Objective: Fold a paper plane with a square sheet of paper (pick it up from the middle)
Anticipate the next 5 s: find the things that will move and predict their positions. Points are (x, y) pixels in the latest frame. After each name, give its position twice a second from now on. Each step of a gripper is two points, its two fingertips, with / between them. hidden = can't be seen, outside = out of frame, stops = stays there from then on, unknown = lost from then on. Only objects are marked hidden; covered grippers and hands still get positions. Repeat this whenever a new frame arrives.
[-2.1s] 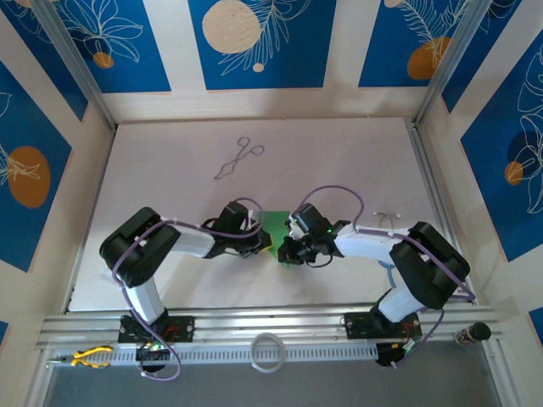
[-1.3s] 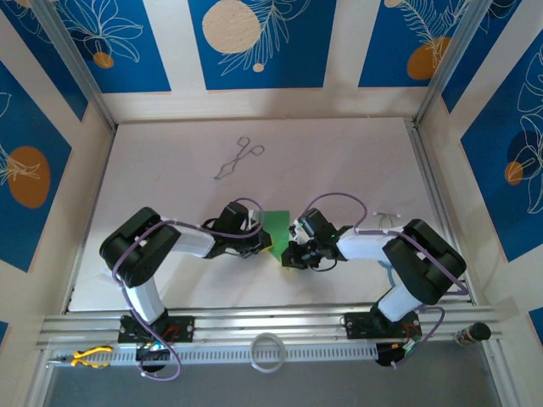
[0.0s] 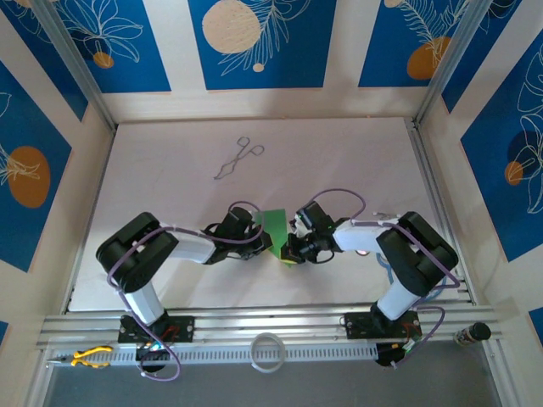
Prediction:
robot's left gripper: (274, 242)/(274, 242) (282, 239)/(282, 239) (273, 244)/(274, 243) (262, 236)/(263, 236) (263, 227)/(263, 226) (268, 236)/(268, 236) stops
robot's right gripper: (285, 252)/(285, 252) (286, 252)/(286, 252) (286, 252)/(286, 252) (287, 252)/(287, 252) (287, 252)/(287, 252) (288, 252)/(288, 252) (276, 238)/(277, 239) (280, 248)/(282, 248) (270, 243)/(272, 243) (286, 255)/(287, 256) (291, 252)/(293, 253)

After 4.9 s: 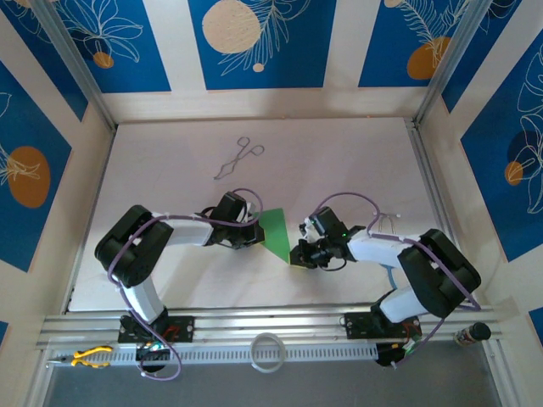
robot's left gripper: (265, 238)/(266, 238) (265, 237)/(265, 237) (264, 237)/(265, 237) (264, 236)/(264, 236) (263, 235)/(264, 235) (260, 230)/(262, 229) (256, 229)/(259, 228) (255, 230)/(258, 229) (250, 227)/(258, 223) (254, 226)/(263, 220) (258, 230)/(265, 224)
robot's right gripper: (294, 256)/(296, 257) (280, 245)/(282, 246) (289, 251)/(291, 252) (294, 237)/(300, 239) (286, 234)/(295, 236) (286, 231)/(295, 233) (287, 232)/(291, 232) (288, 232)/(289, 232) (287, 224)/(287, 224) stops

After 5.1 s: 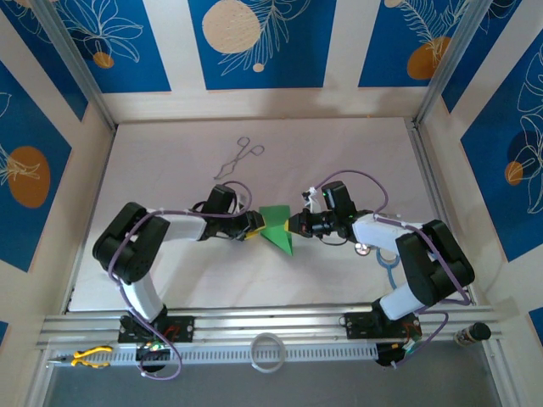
green folded paper: (277, 226) (278, 226) (274, 224) (265, 221) stops
robot's left gripper: (259, 229)/(266, 224) (264, 224)/(265, 223) (262, 222)/(262, 222) (253, 216)/(253, 216) (255, 215)/(255, 214) (255, 214)/(255, 213) (255, 214)/(255, 213) (255, 214)/(255, 214) (249, 219)/(256, 211) (240, 216)/(249, 206) (240, 216)/(249, 206)
robot's right gripper: (290, 222)/(290, 222) (290, 222)/(290, 222) (293, 222)/(296, 223) (289, 231)/(300, 228) (275, 235)/(285, 227) (276, 230)/(282, 225) (276, 230)/(282, 226) (279, 228)/(282, 226) (281, 229)/(282, 229) stops

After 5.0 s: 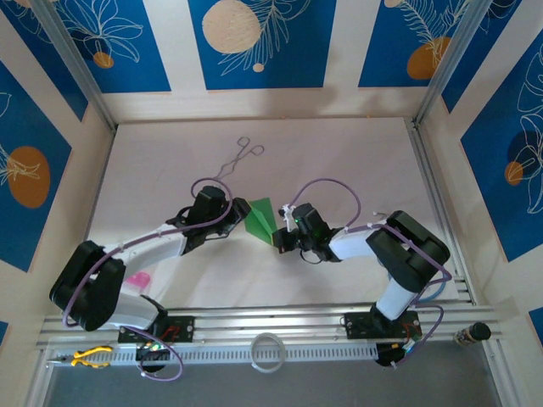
robot's left gripper: (240, 216)/(249, 206) (243, 216)/(249, 210) (253, 223)/(255, 220) (256, 226)/(256, 226) (255, 228)/(255, 228) (254, 228)/(255, 228) (254, 228)/(255, 228) (252, 226)/(254, 224) (267, 218)/(268, 217) stops

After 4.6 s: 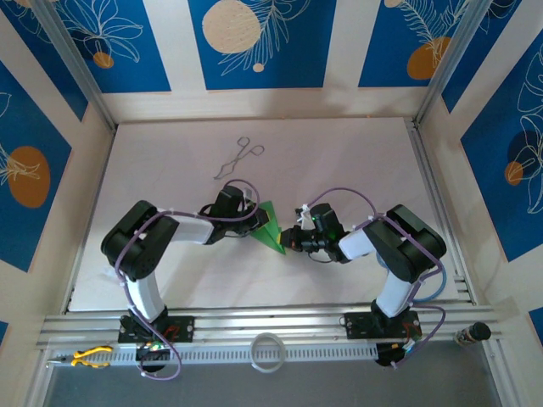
robot's right gripper: (282, 233)/(282, 233) (282, 233)/(282, 233) (282, 233)/(282, 233) (281, 233)/(281, 233) (282, 233)/(285, 234) (283, 236)/(285, 237) (286, 240)/(289, 241) (287, 241)/(290, 242) (290, 244)/(291, 244) (292, 245)/(294, 246) (281, 225)/(281, 225)

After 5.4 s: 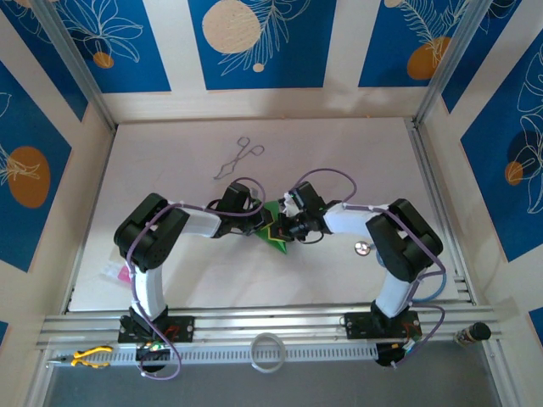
robot's right gripper: (274, 230)/(274, 230) (279, 237)/(279, 237) (285, 244)/(286, 244) (292, 252)/(292, 252) (290, 239)/(291, 239) (285, 234)/(285, 234) (285, 231)/(285, 231) (286, 229)/(286, 229) (279, 229)/(279, 229) stops

